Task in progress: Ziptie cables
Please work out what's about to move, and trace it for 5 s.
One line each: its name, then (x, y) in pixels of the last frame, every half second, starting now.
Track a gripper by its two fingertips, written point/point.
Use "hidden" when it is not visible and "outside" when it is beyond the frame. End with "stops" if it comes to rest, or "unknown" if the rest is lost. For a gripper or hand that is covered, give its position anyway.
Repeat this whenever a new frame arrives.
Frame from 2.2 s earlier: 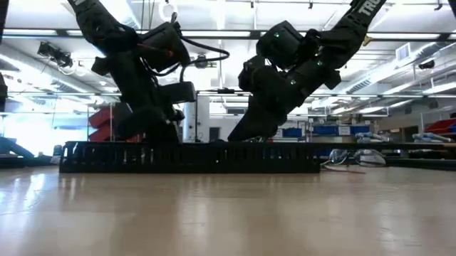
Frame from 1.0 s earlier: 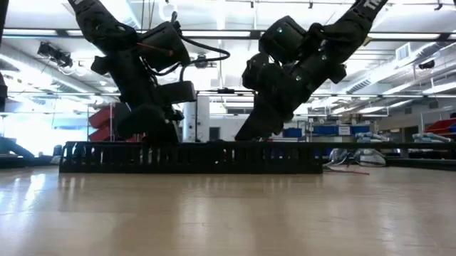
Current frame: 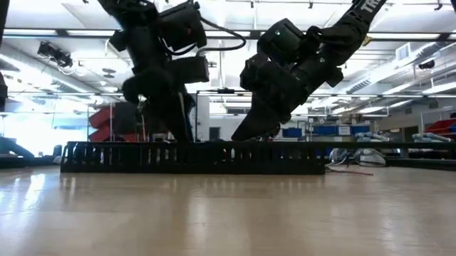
black slotted cable duct: (193, 159) (187, 159) (187, 159) (184, 159) (181, 159) (178, 159) stops
bundle of colored wires: (214, 164) (209, 164) (209, 164) (206, 164) (203, 164) (200, 164) stops
left gripper: (187, 150)/(194, 146) (197, 144)/(200, 142) (210, 136)/(213, 133) (207, 140)/(211, 137) (204, 145)/(208, 142) (201, 149)/(206, 145) (197, 152)/(202, 148) (194, 156)/(199, 152) (193, 157)/(199, 153) (191, 160)/(197, 154) (189, 163)/(195, 156)

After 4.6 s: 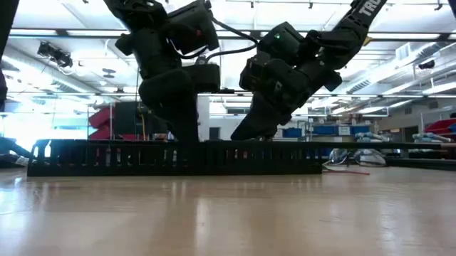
black slotted cable duct: (175, 159) (176, 158) (177, 158) (178, 158) (176, 159) (175, 159) (173, 158) (178, 158) (180, 158) (182, 158) (185, 158)
long black duct cover: (311, 145) (311, 145) (311, 145) (312, 145) (307, 145) (306, 145) (301, 145) (302, 145) (302, 145) (309, 145) (304, 145)
bundle of colored wires: (197, 164) (197, 164) (199, 164) (200, 164) (197, 164) (196, 164) (194, 164) (199, 164) (200, 164) (203, 164) (206, 164)
left gripper: (190, 160)/(197, 154) (188, 164)/(195, 156) (187, 166)/(194, 158) (187, 166)/(194, 158) (186, 166)/(193, 158) (185, 167)/(192, 158) (177, 167)/(185, 157) (161, 167)/(172, 154) (152, 170)/(163, 158) stops
right gripper: (230, 138)/(237, 141) (230, 138)/(237, 141) (230, 138)/(236, 141) (226, 137)/(232, 141) (217, 137)/(224, 140) (239, 133)/(244, 136) (225, 137)/(230, 141) (226, 138)/(232, 141) (227, 138)/(232, 141) (226, 137)/(232, 141) (213, 139)/(220, 141)

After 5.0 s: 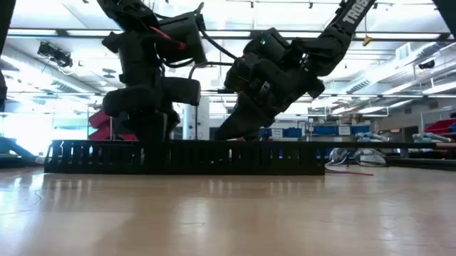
black slotted cable duct: (185, 158) (183, 158) (180, 158) (181, 158) (184, 158) (188, 158) (193, 158) (198, 159) stops
long black duct cover: (304, 145) (291, 145) (279, 145) (277, 145) (283, 145) (289, 144) (296, 144) (301, 144) stops
bundle of colored wires: (206, 164) (204, 164) (201, 164) (202, 164) (205, 164) (209, 164) (216, 164) (222, 164) stops
left gripper: (154, 171)/(164, 159) (153, 171)/(163, 159) (153, 171)/(161, 159) (152, 171)/(161, 159) (152, 171)/(162, 159) (152, 171)/(163, 159) (153, 171)/(165, 159) (152, 171)/(164, 159) (139, 171)/(153, 159) (129, 171)/(144, 159) (129, 171)/(144, 159)
right gripper: (213, 139)/(220, 141) (216, 138)/(223, 141) (219, 137)/(226, 141) (222, 137)/(228, 141) (225, 137)/(231, 140) (225, 136)/(232, 140) (216, 136)/(223, 140) (209, 136)/(216, 139) (209, 136)/(216, 139) (212, 136)/(219, 139) (227, 133)/(233, 137)

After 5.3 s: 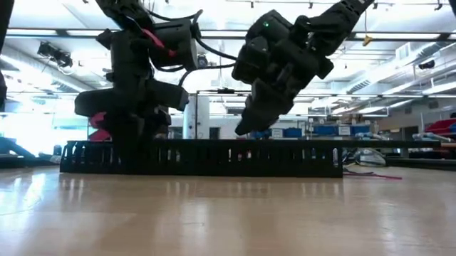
black slotted cable duct: (202, 159) (204, 159) (205, 159) (202, 159) (205, 159) (208, 159) (210, 159) (211, 159) stops
long black duct cover: (301, 144) (296, 144) (289, 144) stops
bundle of colored wires: (226, 164) (229, 164) (229, 164) (231, 164) (234, 164) (237, 164) (239, 164) (242, 164) stops
left gripper: (130, 171)/(144, 159) (131, 171)/(145, 159) (132, 171)/(146, 159) (101, 171)/(127, 159) (97, 171)/(121, 160) (93, 172)/(115, 161) (94, 172)/(116, 161) (98, 172)/(118, 161) (104, 172)/(122, 161) (111, 172)/(126, 161) (115, 172)/(128, 161)
right gripper: (235, 132)/(241, 135) (217, 137)/(223, 140) (207, 136)/(214, 139) (209, 136)/(216, 139) (211, 125)/(217, 129) (213, 115)/(218, 119) (219, 125)/(225, 129) (216, 135)/(223, 138) (215, 137)/(222, 140) (215, 137)/(222, 140) (211, 137)/(218, 140)

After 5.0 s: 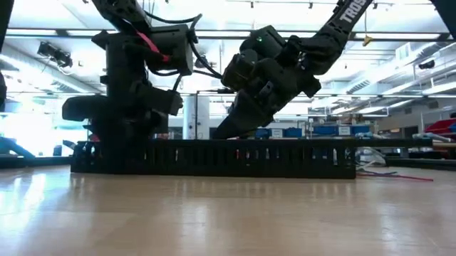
long black duct cover: (291, 144) (282, 144) (268, 144) (257, 144) (255, 144) (254, 144) (251, 144) (247, 144) (243, 144) stops
left gripper: (115, 172)/(128, 161) (115, 172)/(129, 161) (113, 169)/(129, 158) (107, 160)/(128, 150) (97, 164)/(119, 154) (87, 171)/(108, 160) (84, 172)/(106, 161) stops
right gripper: (211, 137)/(218, 140) (218, 132)/(224, 135) (213, 137)/(219, 140) (205, 137)/(212, 140) (205, 132)/(211, 136) (206, 126)/(212, 131) (202, 128)/(208, 133) (197, 132)/(204, 136) (192, 136)/(200, 139) (192, 137)/(200, 140) (204, 131)/(210, 135)

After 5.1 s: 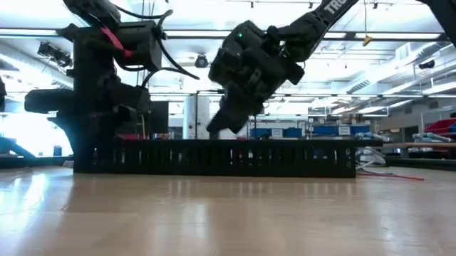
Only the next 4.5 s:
black slotted cable duct: (214, 159) (214, 159) (214, 159) (214, 159) (215, 159) (216, 159) (216, 159) (216, 159) (221, 159) (224, 159)
long black duct cover: (242, 144) (231, 144) (226, 144) (226, 144) (227, 144) (228, 144) (217, 144) (211, 144) (216, 144) (219, 144)
left gripper: (82, 171)/(103, 161) (82, 171)/(103, 161) (74, 167)/(98, 159) (69, 167)/(93, 159) stops
right gripper: (206, 129)/(212, 134) (192, 134)/(200, 138) (188, 137)/(196, 140) (190, 137)/(197, 140) (192, 137)/(199, 140) (196, 137)/(203, 140) (180, 137)/(188, 140) (173, 137)/(181, 140) (180, 137)/(187, 140) (184, 137)/(192, 140)

